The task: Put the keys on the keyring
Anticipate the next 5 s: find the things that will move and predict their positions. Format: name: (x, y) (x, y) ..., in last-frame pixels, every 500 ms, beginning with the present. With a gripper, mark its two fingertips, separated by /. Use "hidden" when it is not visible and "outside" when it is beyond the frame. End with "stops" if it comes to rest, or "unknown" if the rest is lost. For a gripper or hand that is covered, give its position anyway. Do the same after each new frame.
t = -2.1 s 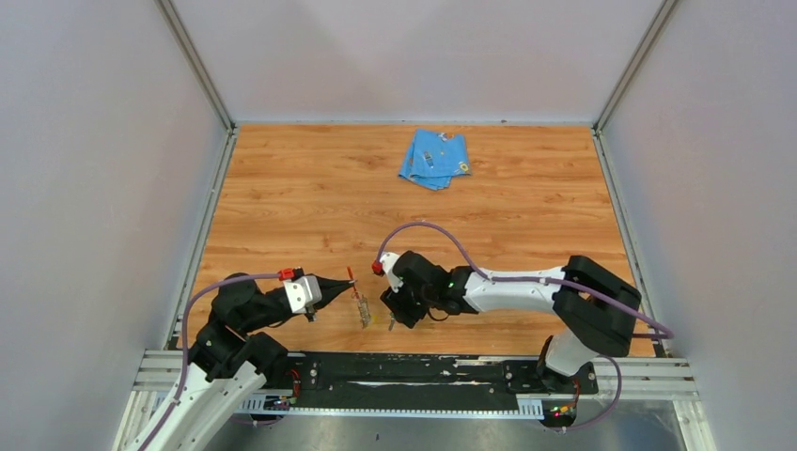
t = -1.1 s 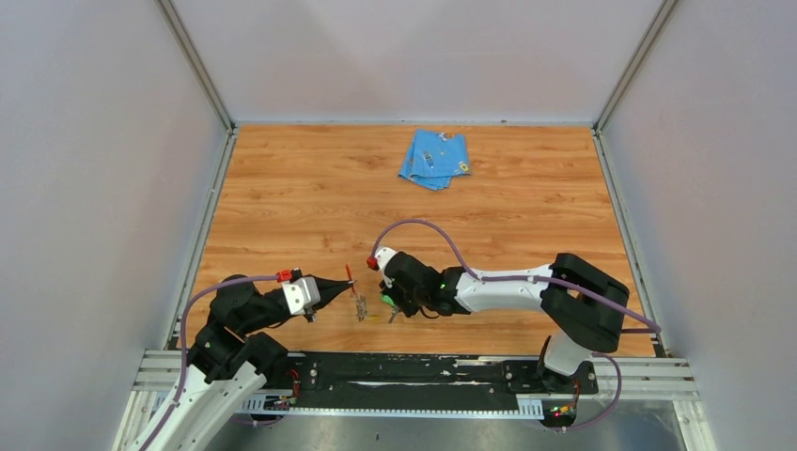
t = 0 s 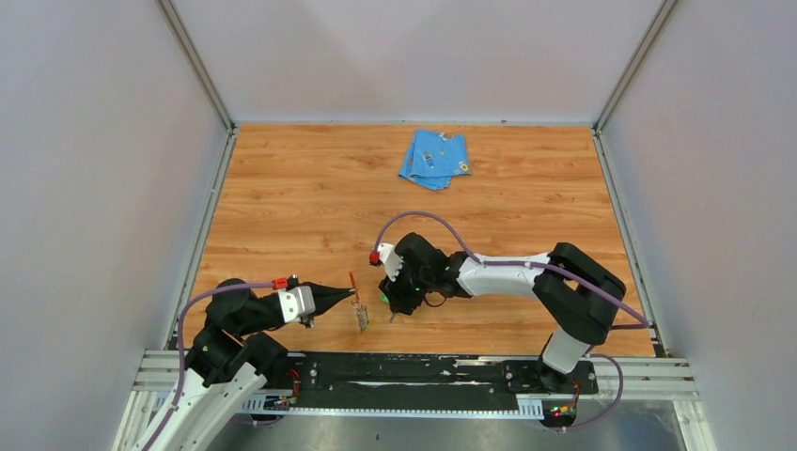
key with green tag: (389, 308) (387, 309) (388, 310) (390, 307) (395, 305) (417, 308) stops
robot's right gripper: (392, 309)/(397, 298) (387, 305)/(391, 297) (388, 303)/(388, 303) (390, 298)/(390, 298) (396, 295)/(396, 295) (425, 293)/(425, 293) (417, 291)/(429, 282) (411, 302)/(423, 292) (410, 305)/(417, 299) stops

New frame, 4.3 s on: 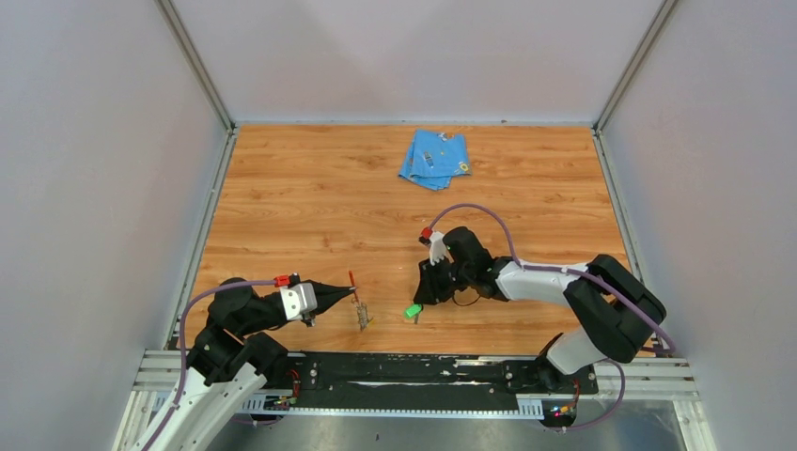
key with green tag: (415, 311) (415, 311) (415, 311) (404, 304) (386, 294) (376, 298) (370, 299) stops
robot's right gripper: (414, 300)/(418, 297) (415, 301)/(418, 299) (419, 303)/(419, 303) (409, 279)/(409, 279) (390, 290)/(390, 290) (376, 290)/(376, 290) (369, 290)/(369, 290) stops

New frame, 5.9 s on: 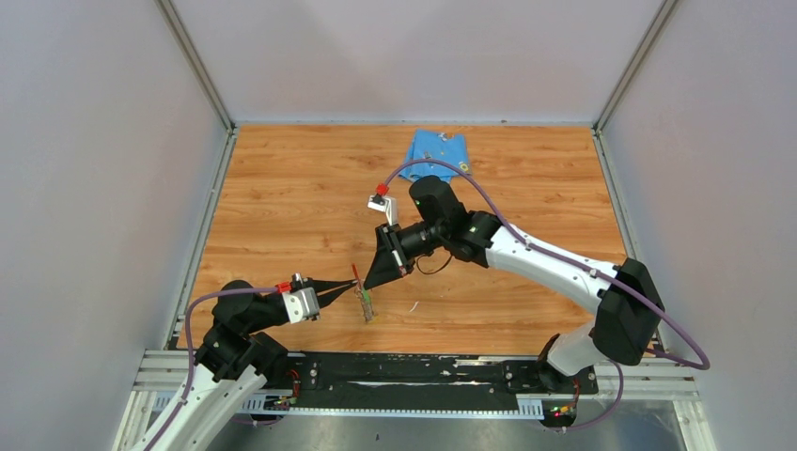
metal keyring holder with red handle: (362, 294) (362, 294) (362, 293) (363, 293) (364, 290) (367, 271) (371, 246) (359, 241) (349, 243) (352, 240) (349, 228)
key with green tag: (366, 297) (364, 295) (365, 294) (362, 292) (360, 289) (359, 272) (355, 248) (361, 244) (363, 243) (361, 293) (363, 355)
robot's left gripper: (358, 281)/(358, 281) (358, 281)/(358, 281) (358, 281)/(358, 281) (357, 280)/(357, 280) (362, 276)/(362, 276) (362, 258)/(362, 258) (362, 220)/(362, 220) (359, 213)/(359, 213) (351, 207)/(351, 207) (355, 208)/(355, 208) (352, 199)/(352, 199)
robot's right gripper: (364, 285)/(364, 285) (362, 285)/(362, 285) (360, 285)/(360, 285) (356, 284)/(356, 284) (353, 283)/(353, 283) (348, 270)/(348, 270) (345, 242)/(348, 233) (351, 235)/(355, 224) (353, 234)/(359, 222) (349, 227)/(352, 222) (371, 243)/(381, 228)

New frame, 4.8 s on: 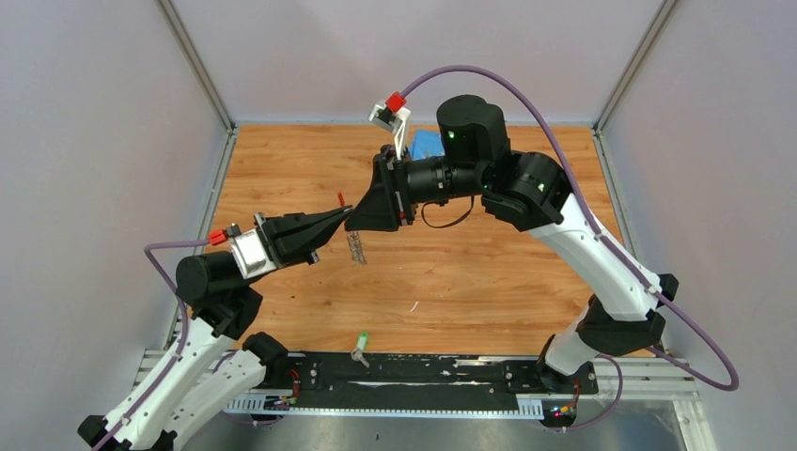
metal keyring holder with red handle: (351, 233) (347, 222) (341, 237) (347, 267) (358, 285) (361, 284) (360, 264) (361, 255) (362, 257) (364, 258) (368, 252)
robot's left gripper: (353, 206)/(353, 206) (341, 198)/(341, 198) (326, 215)/(326, 215) (347, 242)/(347, 242) (358, 275)/(358, 275) (364, 273)/(364, 273) (363, 251)/(363, 251) (357, 235)/(357, 235) (356, 232)/(356, 232) (357, 238)/(358, 238) (358, 244)/(358, 245)
robot's right gripper: (346, 224)/(350, 217) (392, 321)/(402, 291) (366, 350)/(365, 330) (366, 323)/(367, 295) (373, 282)/(378, 259) (363, 290)/(368, 259) (366, 287)/(373, 255) (358, 277)/(369, 249) (358, 251)/(358, 250) (366, 251)/(366, 251) (373, 243)/(373, 243)

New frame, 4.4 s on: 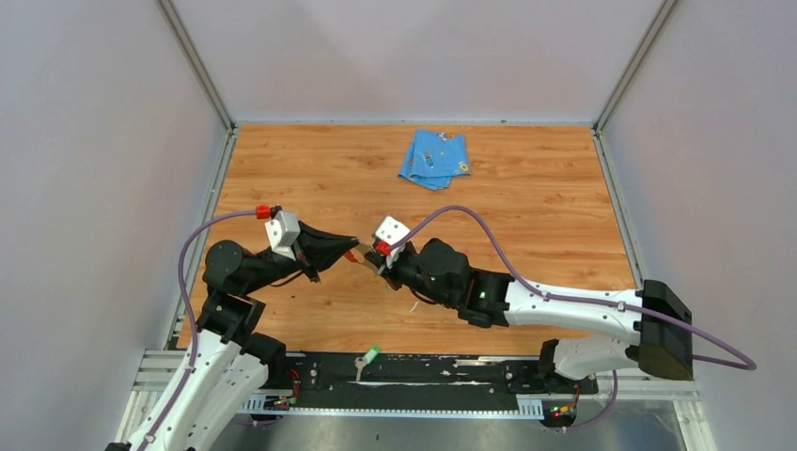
metal keyring holder with red handle: (364, 259) (367, 253) (368, 250) (361, 261) (361, 269) (373, 273) (376, 271) (377, 274) (374, 275) (371, 271) (371, 265)
robot's left gripper: (357, 238)/(357, 238) (358, 244)/(358, 245) (358, 241)/(361, 252) (350, 227)/(360, 258) (360, 261)/(361, 266) (360, 273)/(360, 277) (360, 275)/(360, 275) (360, 278)/(360, 278) (359, 278)/(359, 278) (359, 266)/(358, 287) (356, 261)/(356, 288)
robot's right gripper: (366, 252)/(366, 251) (373, 243)/(373, 243) (373, 245)/(373, 245) (369, 257)/(369, 257) (368, 271)/(368, 270) (369, 284)/(371, 274) (372, 290)/(373, 282) (373, 289)/(375, 270) (370, 274)/(370, 274) stops

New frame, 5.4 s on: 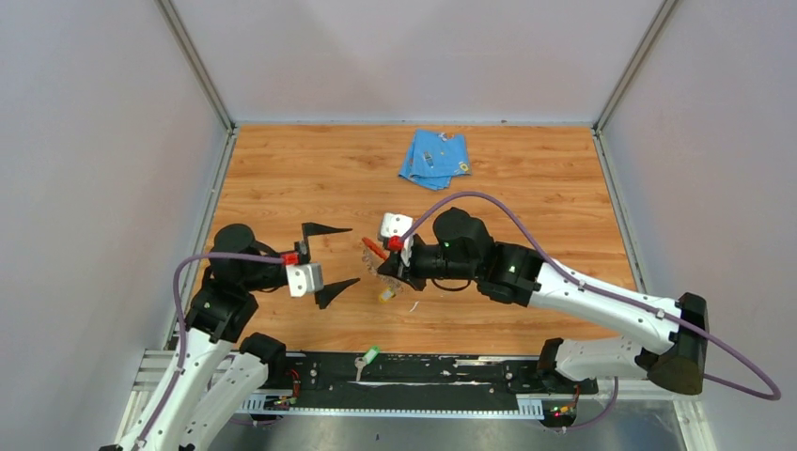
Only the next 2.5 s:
metal keyring holder with red handle: (379, 262) (388, 260) (396, 258) stops
robot's left gripper: (353, 230)/(360, 277) (317, 206)/(341, 236) (276, 231)/(308, 245) (282, 222)/(313, 231) (281, 226)/(313, 233) (281, 210)/(315, 216)
robot's right gripper: (378, 269)/(378, 269) (414, 256)/(415, 256) (442, 239)/(476, 224) (516, 237)/(555, 241) (542, 236)/(577, 245) (528, 230)/(564, 233)

